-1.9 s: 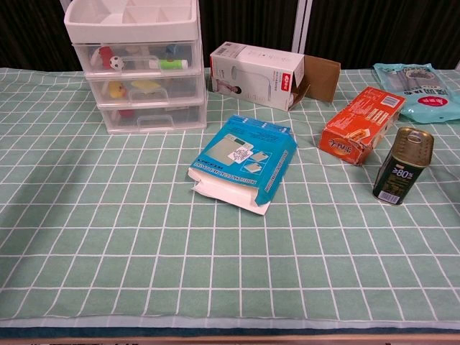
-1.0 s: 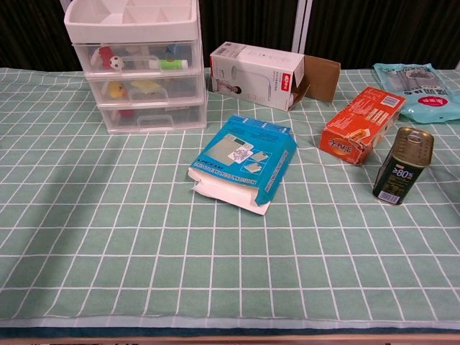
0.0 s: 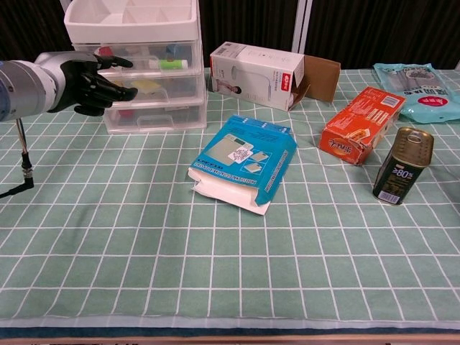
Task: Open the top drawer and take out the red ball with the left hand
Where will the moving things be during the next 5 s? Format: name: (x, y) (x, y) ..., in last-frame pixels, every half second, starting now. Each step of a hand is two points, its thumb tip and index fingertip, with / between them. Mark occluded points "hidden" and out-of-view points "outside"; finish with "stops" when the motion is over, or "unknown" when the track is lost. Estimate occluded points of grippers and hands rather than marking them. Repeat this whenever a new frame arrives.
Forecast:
red thimble-shaped cap: (107, 58) (107, 58) (108, 58) (110, 59) (112, 61) (110, 65) (109, 68) stops
clear plastic drawer with marker and toys: (139, 49) (139, 49) (139, 49) (142, 49) (144, 50) (143, 54) (143, 58) stops
black five-fingered robot hand: (132, 65)/(137, 91) (147, 66)/(152, 89) (158, 68)/(163, 88) (164, 69)/(168, 87) (169, 72)/(171, 87) (169, 76)/(168, 91) (166, 82)/(162, 99) (153, 75)/(148, 99) (128, 45)/(117, 73) (112, 46)/(99, 72) (108, 64)/(95, 81)

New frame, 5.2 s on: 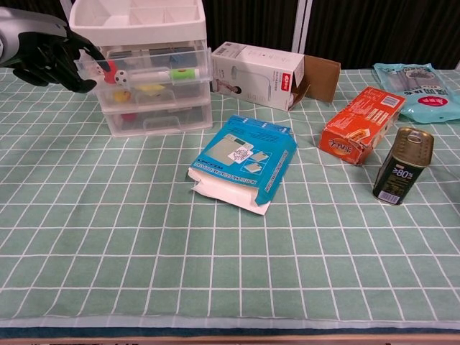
red thimble-shaped cap: (111, 72) (111, 82) (115, 92) (116, 96) stops
clear plastic drawer with marker and toys: (144, 61) (147, 69) (152, 77) (153, 79) stops
black five-fingered robot hand: (109, 70)/(95, 83) (111, 76)/(93, 90) (118, 84)/(97, 98) (118, 65)/(98, 88) (112, 32)/(99, 55) (101, 47)/(90, 64) (113, 66)/(103, 81) (117, 76)/(107, 88) (123, 80)/(113, 92) (120, 81)/(111, 91) (117, 84)/(108, 94)

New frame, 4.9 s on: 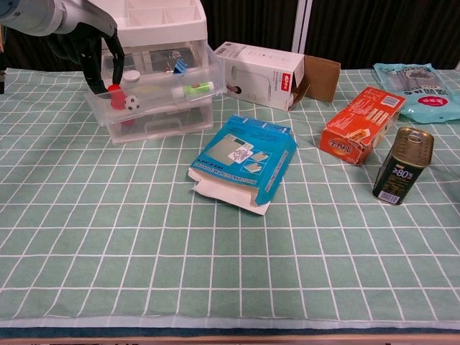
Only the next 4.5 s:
red thimble-shaped cap: (117, 97) (119, 98) (118, 94) (122, 71) (123, 52) (93, 108) (77, 196) (81, 211) (81, 220) (80, 223)
black five-fingered robot hand: (116, 84)/(107, 94) (121, 86)/(113, 94) (120, 82)/(113, 91) (123, 59)/(116, 69) (124, 37)/(113, 48) (94, 93)/(79, 105) (80, 183)/(66, 196) (87, 193)/(72, 209) (102, 166)/(70, 203) outside

